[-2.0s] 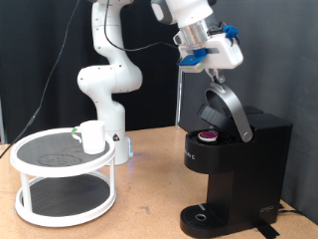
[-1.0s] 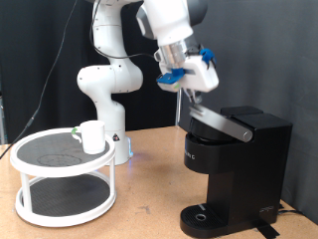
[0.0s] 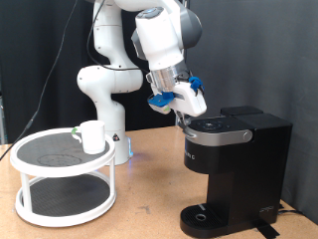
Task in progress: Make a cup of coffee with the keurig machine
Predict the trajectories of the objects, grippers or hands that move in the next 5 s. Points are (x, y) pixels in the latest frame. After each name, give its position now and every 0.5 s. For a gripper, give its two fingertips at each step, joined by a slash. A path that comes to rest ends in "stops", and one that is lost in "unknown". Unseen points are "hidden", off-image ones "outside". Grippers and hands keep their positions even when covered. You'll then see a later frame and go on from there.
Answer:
gripper: (186, 123)/(186, 123) (186, 123)/(186, 123) (185, 113)/(185, 113) (183, 104)/(183, 104) (184, 101)/(185, 101) (175, 95)/(175, 95) (172, 96)/(172, 96) (157, 92)/(157, 92) (142, 84)/(142, 84) (136, 79)/(136, 79) (122, 76)/(122, 76)

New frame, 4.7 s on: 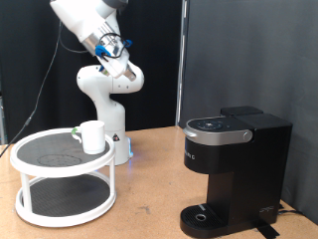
gripper: (134, 79)/(134, 79) (113, 73)/(113, 73) (92, 68)/(92, 68) (89, 70)/(89, 70) (80, 74)/(80, 74) (78, 77)/(78, 77) (79, 80)/(79, 80) (78, 90)/(78, 90) (77, 99)/(77, 99) (76, 107)/(76, 107) (77, 114)/(72, 117)

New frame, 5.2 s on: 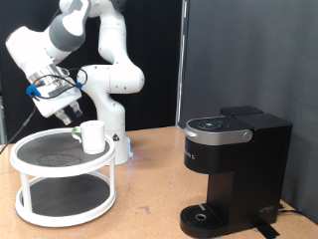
white mug: (91, 137) (91, 137) (91, 137) (91, 137) (91, 137) (91, 136) (92, 133) (93, 129) (92, 121) (102, 121) (111, 120)
gripper: (78, 117)/(71, 122) (79, 123)/(69, 129) (78, 124)/(67, 131) (79, 127)/(69, 134) (79, 127)/(71, 134) (76, 129)/(73, 132) (76, 130)/(75, 131) (77, 123)/(76, 124) (76, 116)/(75, 116) (77, 113)/(76, 114) (87, 115)/(86, 116)

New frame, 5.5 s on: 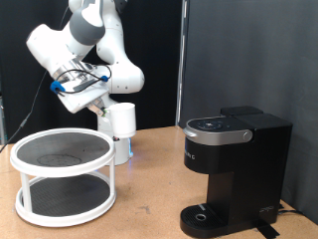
white mug: (121, 120) (129, 120) (137, 120) (140, 126) (141, 138) (144, 151) (147, 160) (151, 164) (155, 168) (159, 171) (165, 176)
gripper: (105, 114)/(104, 114) (119, 113)/(118, 113) (123, 113)/(122, 114) (124, 116)/(123, 117) (124, 128)/(123, 129) (127, 141)/(126, 142) (131, 150)/(130, 151) (134, 155)/(133, 156) (137, 157)/(136, 158) (143, 159)/(142, 160) (149, 164)/(148, 165)

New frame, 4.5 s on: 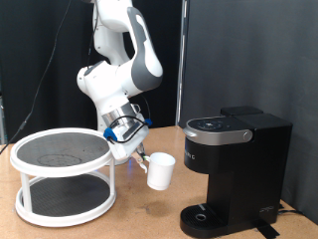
white mug: (159, 171) (165, 176) (174, 179) (184, 179) (192, 180) (192, 188) (193, 194) (195, 197) (198, 198) (197, 200) (193, 204)
gripper: (143, 159)/(142, 160) (149, 164)/(148, 165) (158, 167)/(157, 168) (167, 168)/(166, 169) (174, 168)/(174, 169) (175, 175)/(174, 176) (175, 182)/(175, 183) (177, 185)/(176, 186) (180, 186)/(180, 187) (181, 186)/(180, 187) (182, 184)/(179, 191)

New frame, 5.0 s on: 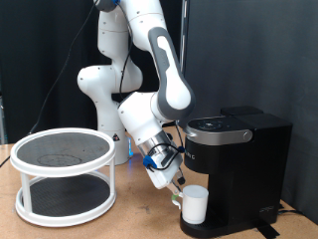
gripper: (182, 184)/(179, 191) (179, 179)/(174, 191) (171, 167)/(166, 179) (168, 159)/(164, 170) (174, 137)/(169, 146) (175, 111)/(170, 119) (176, 84)/(171, 91) (177, 78)/(173, 83) (188, 74)/(189, 76) (197, 71)/(204, 74) (193, 76)/(205, 76)

